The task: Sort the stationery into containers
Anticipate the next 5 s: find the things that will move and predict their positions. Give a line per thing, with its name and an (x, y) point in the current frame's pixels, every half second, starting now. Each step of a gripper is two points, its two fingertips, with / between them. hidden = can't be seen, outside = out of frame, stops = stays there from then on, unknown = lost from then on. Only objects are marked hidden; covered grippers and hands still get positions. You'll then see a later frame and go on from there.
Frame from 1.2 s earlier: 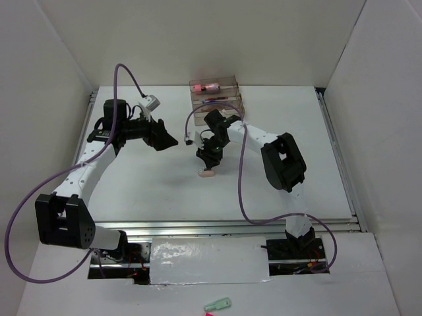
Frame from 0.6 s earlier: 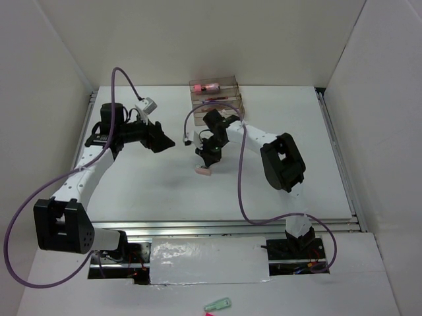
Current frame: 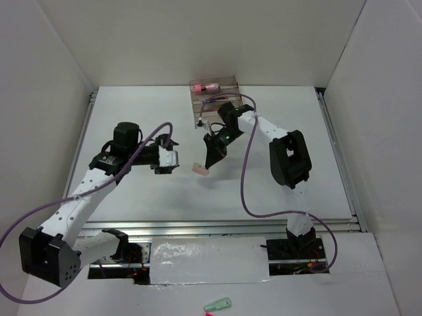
pale pink eraser: (200, 170) (198, 169) (198, 169) (198, 169) (198, 165) (202, 113) (206, 96) (208, 101) (207, 107) (206, 109) (204, 111)
robot's left gripper: (179, 145)/(180, 165) (197, 158)/(192, 175) (201, 166)/(196, 176) (201, 164)/(198, 172) (199, 162)/(197, 168) (201, 105)/(202, 111) (208, 91)/(210, 96) (208, 97)/(210, 101) (206, 107)/(207, 111) (205, 107)/(207, 111) (205, 110)/(207, 114)
robot's right gripper: (205, 167)/(206, 167) (204, 167)/(204, 167) (203, 167)/(203, 166) (203, 166)/(203, 166) (207, 157)/(207, 157) (256, 126)/(257, 127) (252, 139)/(252, 139) stops

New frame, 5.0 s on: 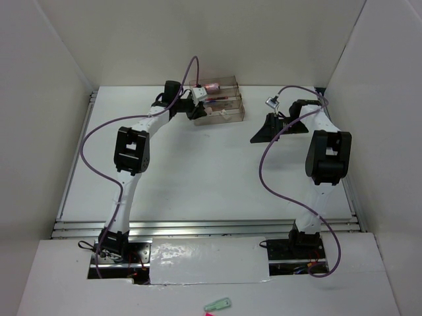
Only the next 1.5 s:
robot's left gripper: (205, 110)/(207, 114) (204, 106)/(208, 113) (190, 61)/(200, 73) (132, 146)/(151, 152)
robot's right gripper: (250, 141)/(250, 141) (249, 141)/(249, 141) (261, 128)/(267, 125) (282, 168)/(302, 160)

